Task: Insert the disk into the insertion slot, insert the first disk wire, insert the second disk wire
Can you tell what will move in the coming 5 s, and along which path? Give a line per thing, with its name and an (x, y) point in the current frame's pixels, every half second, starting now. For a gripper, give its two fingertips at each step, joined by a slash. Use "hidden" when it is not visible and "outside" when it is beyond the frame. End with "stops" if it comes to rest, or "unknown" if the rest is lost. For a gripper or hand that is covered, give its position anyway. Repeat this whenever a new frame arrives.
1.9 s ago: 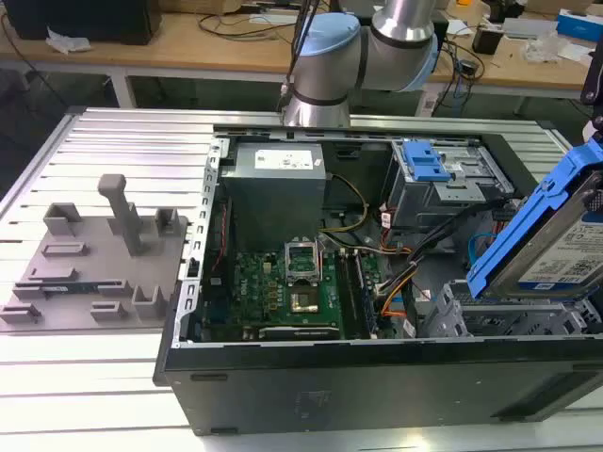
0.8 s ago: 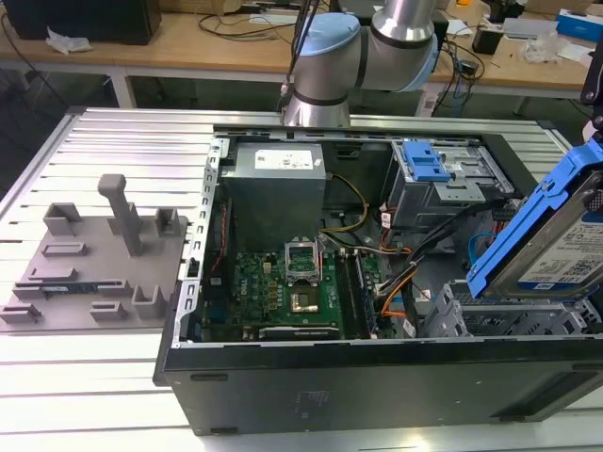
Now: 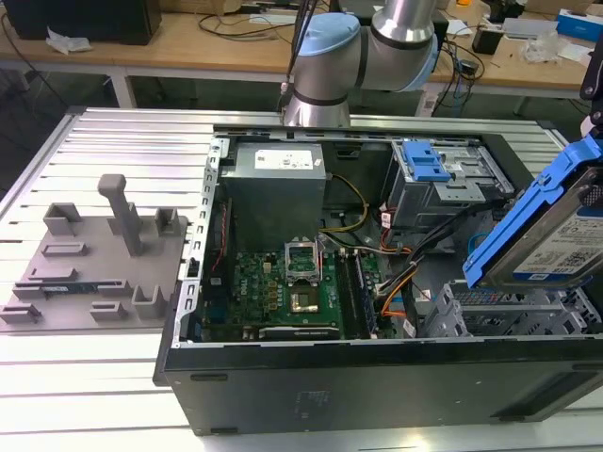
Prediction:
gripper: (578, 174)/(599, 201) (577, 173)/(597, 200) (579, 174)/(599, 201) (581, 177)/(601, 204) (581, 179)/(601, 206) (581, 179)/(601, 207) (580, 180)/(601, 207) (576, 181)/(597, 208) (570, 178)/(589, 203) (564, 177)/(582, 202) (558, 178)/(577, 202)

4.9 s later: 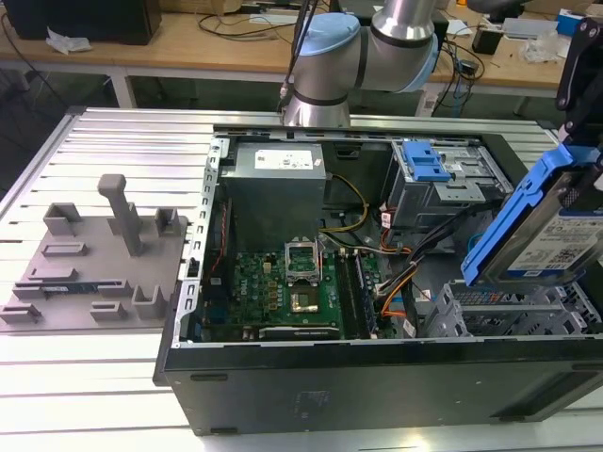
hard disk in blue caddy: (565, 218) (562, 222) (560, 226) (558, 228) (556, 231) (555, 232) (554, 234) (553, 236) (551, 238) (550, 241) (547, 245)
gripper: (559, 177)/(578, 202) (555, 182)/(572, 206) (551, 186)/(569, 211) (550, 188)/(567, 213) (548, 191)/(565, 215) (547, 193)/(563, 217) (546, 194)/(562, 219) (545, 195)/(562, 220) (545, 197)/(561, 222) (544, 200)/(560, 225) (541, 205)/(557, 230)

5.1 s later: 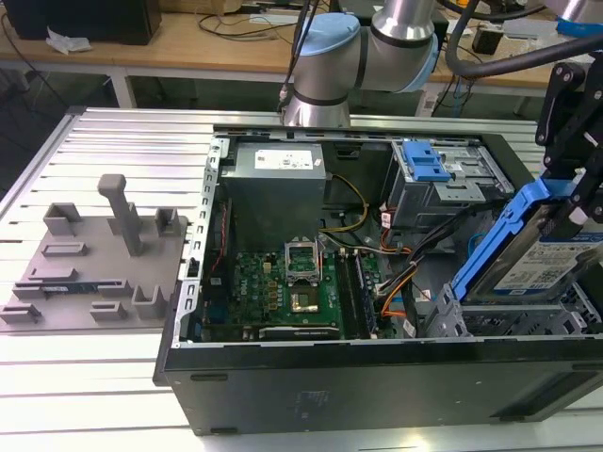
hard disk in blue caddy: (546, 246) (542, 251) (536, 260) (527, 273) (520, 282) (501, 307) (483, 328) stops
gripper: (540, 206)/(556, 231) (536, 213)/(551, 237) (530, 221)/(545, 246) (521, 236)/(534, 260) (517, 241)/(531, 266) (516, 237)/(533, 269) (516, 237)/(533, 269) (516, 237)/(533, 269) (516, 237)/(533, 269) (515, 237)/(533, 267) (513, 235)/(533, 261)

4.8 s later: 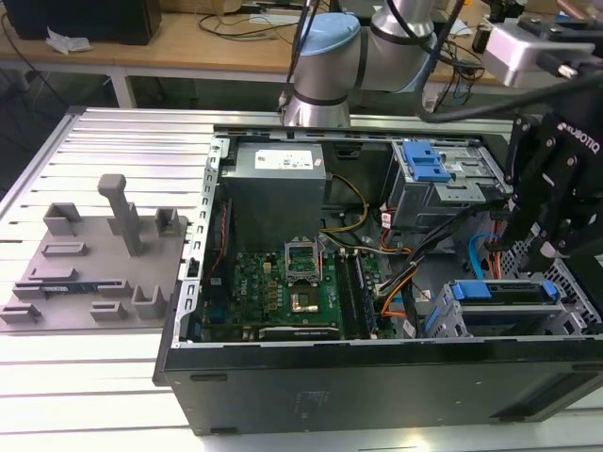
gripper: (514, 237)/(534, 265) (507, 223)/(526, 246) (493, 200)/(511, 220) (486, 190)/(503, 208) (486, 189)/(503, 205) (492, 190)/(512, 202) (492, 190)/(512, 199) (485, 196)/(499, 203) (482, 190)/(492, 194) (479, 179)/(489, 181) (474, 175)/(487, 177)

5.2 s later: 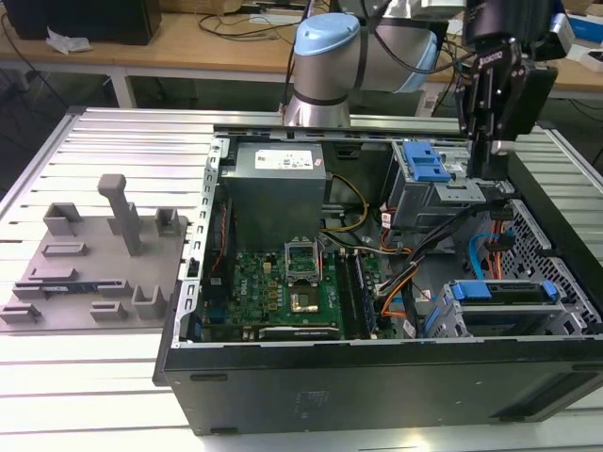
gripper: (481, 176)/(494, 179) (508, 182)/(523, 185) (512, 186)/(527, 189) (509, 188)/(522, 191) (507, 186)/(520, 186) (501, 185)/(513, 185) (502, 192)/(514, 193) (502, 202)/(514, 203) (500, 207)/(512, 209) stops

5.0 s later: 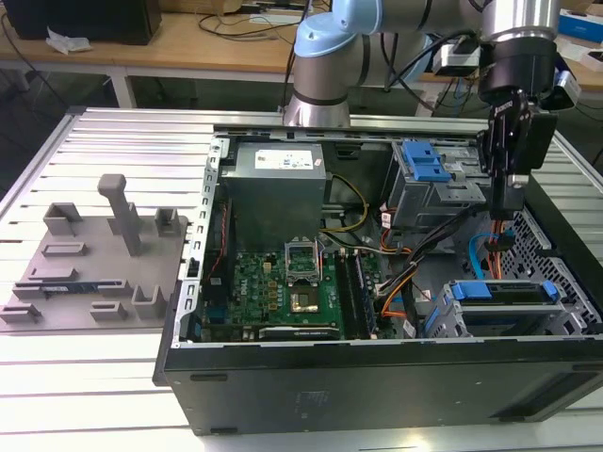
gripper: (502, 208)/(514, 208) (502, 208)/(513, 208) (499, 209)/(508, 209) (497, 209)/(506, 209) (497, 210)/(506, 210) (498, 211)/(504, 211) (499, 212)/(502, 212) (499, 212)/(503, 212) (501, 212)/(503, 212) (501, 216)/(503, 216) (501, 221)/(503, 221)

